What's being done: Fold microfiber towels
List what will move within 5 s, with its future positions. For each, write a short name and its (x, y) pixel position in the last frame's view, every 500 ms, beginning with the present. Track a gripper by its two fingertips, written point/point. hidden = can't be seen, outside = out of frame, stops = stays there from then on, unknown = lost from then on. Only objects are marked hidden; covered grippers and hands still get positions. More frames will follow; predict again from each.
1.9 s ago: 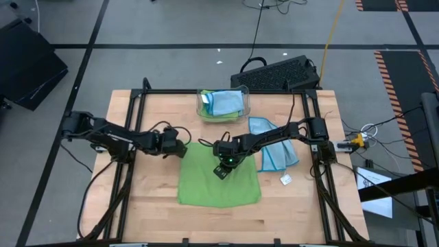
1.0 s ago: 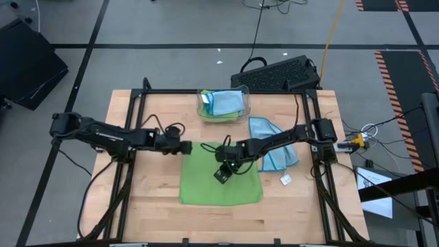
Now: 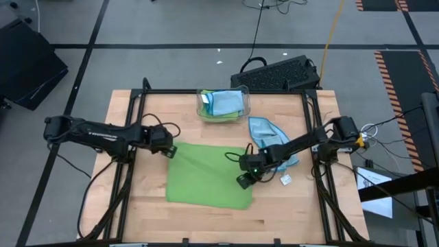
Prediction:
green microfiber towel: (209, 175) (212, 174) (213, 174) (213, 174) (213, 174) (213, 174) (213, 175) (213, 176) (213, 178) (213, 182) (214, 189)
robot's left gripper: (163, 146)/(169, 149) (173, 142)/(178, 145) (180, 185)/(179, 193) (177, 194)/(174, 209) (175, 191)/(173, 206) (175, 196)/(171, 209) (175, 202)/(172, 208) (175, 205)/(173, 210) (175, 208)/(174, 209) (175, 211)/(175, 211) (171, 210)/(171, 211)
robot's right gripper: (248, 183)/(248, 183) (250, 171)/(250, 171) (256, 202)/(255, 197) (254, 207)/(253, 200) (251, 208)/(250, 201) (252, 210)/(250, 200) (253, 208)/(252, 200) (253, 206)/(252, 202) (253, 204)/(253, 204) (252, 205)/(252, 205) (258, 213)/(258, 213)

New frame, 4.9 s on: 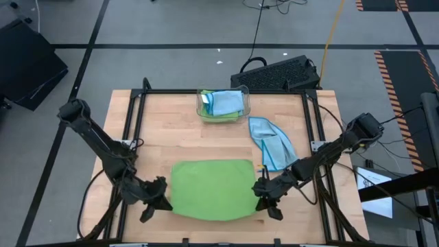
robot's left gripper: (172, 211)/(172, 211) (175, 199)/(175, 199) (178, 175)/(178, 175) (178, 198)/(178, 198) (175, 205)/(175, 205) (177, 194)/(177, 194) (180, 189)/(180, 189) (182, 182)/(182, 182) (174, 173)/(177, 177) (189, 179)/(192, 183) (184, 191)/(185, 192)
robot's right gripper: (256, 210)/(256, 210) (252, 200)/(252, 200) (250, 176)/(250, 176) (259, 194)/(259, 194) (262, 200)/(262, 200) (257, 180)/(257, 180) (253, 174)/(253, 174) (252, 171)/(253, 170) (248, 172)/(252, 165) (248, 181)/(251, 175) (242, 187)/(242, 186)

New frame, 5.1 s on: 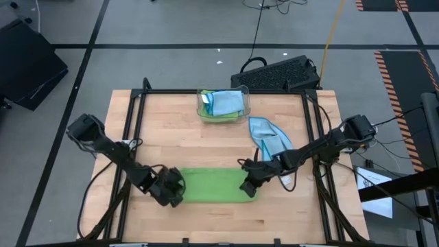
green microfiber towel: (213, 185) (206, 180) (201, 176) (201, 176) (201, 176) (200, 174) stops
robot's left gripper: (180, 187)/(181, 188) (174, 165)/(175, 166) (158, 165)/(163, 165) (151, 175)/(161, 174) (155, 175)/(164, 173) (162, 167)/(162, 167) (166, 159)/(166, 160) stops
robot's right gripper: (240, 189)/(240, 189) (239, 194)/(239, 194) (237, 184)/(237, 184) (242, 180)/(242, 180) (246, 177)/(246, 177) (229, 160)/(229, 160) (192, 136)/(193, 135) (183, 141)/(184, 135) (183, 143)/(184, 135) (179, 145)/(181, 137) (180, 145)/(183, 138)

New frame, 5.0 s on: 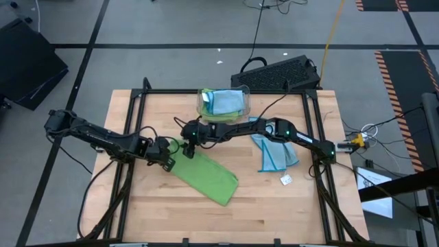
green microfiber towel: (200, 172) (200, 172) (205, 173) (211, 174) (217, 180) (220, 185) stops
robot's left gripper: (168, 159)/(168, 159) (168, 158)/(168, 158) (174, 156)/(174, 156) (186, 160)/(186, 160) (201, 170)/(201, 170) (204, 180)/(204, 180) (210, 184)/(210, 184) (211, 186)/(211, 187) (212, 196)/(215, 199) (211, 185)/(212, 187) (200, 186)/(208, 188)
robot's right gripper: (180, 145)/(183, 138) (183, 147)/(183, 145) (185, 141)/(185, 141) (202, 147)/(202, 147) (218, 159)/(218, 159) (229, 175)/(229, 175) (238, 182)/(238, 182) (236, 188)/(236, 186) (249, 187)/(248, 181) (243, 183)/(242, 176) (240, 170)/(239, 163)

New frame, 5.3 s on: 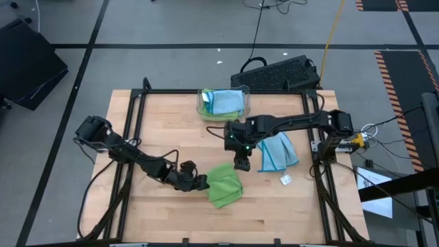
robot's left gripper: (201, 188)/(210, 187) (204, 190)/(208, 190) (204, 189)/(209, 189) (204, 186)/(211, 185) (207, 187)/(213, 186) (201, 197)/(207, 196) (204, 186)/(210, 186) (205, 189)/(212, 193) (215, 194)/(218, 197) (213, 177)/(213, 177) (209, 152)/(210, 152)
robot's right gripper: (235, 169)/(235, 162) (228, 180)/(228, 173) (228, 182)/(228, 174) (232, 192)/(231, 183) (228, 188)/(228, 185) (229, 188)/(229, 187) (229, 189)/(229, 189) (229, 189)/(229, 189) (229, 189)/(229, 189) (224, 170)/(224, 169) (221, 143)/(221, 143)

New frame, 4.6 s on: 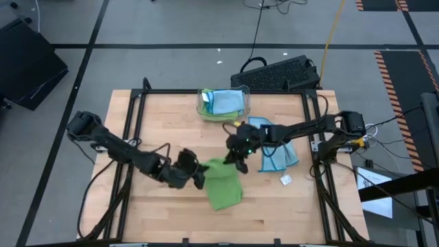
robot's left gripper: (210, 168)/(210, 169) (210, 152)/(210, 152) (208, 161)/(208, 161) (213, 178)/(213, 178) (217, 189)/(217, 190) (215, 189)/(215, 189) (210, 163)/(210, 163) (207, 148)/(207, 148) (206, 157)/(206, 158) (212, 175)/(212, 176) (213, 184)/(213, 184)
robot's right gripper: (223, 164)/(223, 163) (222, 141)/(222, 141) (227, 159)/(227, 159) (235, 173)/(235, 173) (238, 183)/(238, 183) (236, 185)/(236, 185) (227, 156)/(227, 156) (219, 143)/(219, 143) (224, 154)/(224, 154) (233, 172)/(233, 172) (235, 181)/(235, 181)

